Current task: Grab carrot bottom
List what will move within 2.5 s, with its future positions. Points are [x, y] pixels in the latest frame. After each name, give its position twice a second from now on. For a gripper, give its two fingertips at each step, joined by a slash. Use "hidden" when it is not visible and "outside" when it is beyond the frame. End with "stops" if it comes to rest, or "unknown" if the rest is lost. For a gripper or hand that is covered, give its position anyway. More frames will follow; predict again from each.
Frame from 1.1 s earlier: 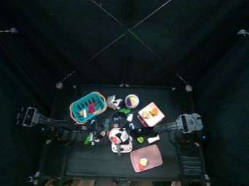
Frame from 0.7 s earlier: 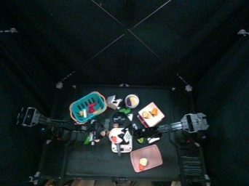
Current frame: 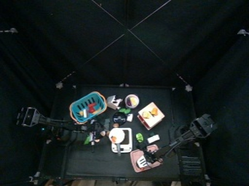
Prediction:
white slotted spatula: [146, 160] [143, 165] [142, 169] [142, 170] [142, 167] [142, 167]
right gripper: [147, 158]/[148, 160] [144, 164]/[145, 165] [144, 168]/[144, 170] [144, 169]/[144, 170] [144, 166]/[144, 168] [144, 166]/[144, 168]

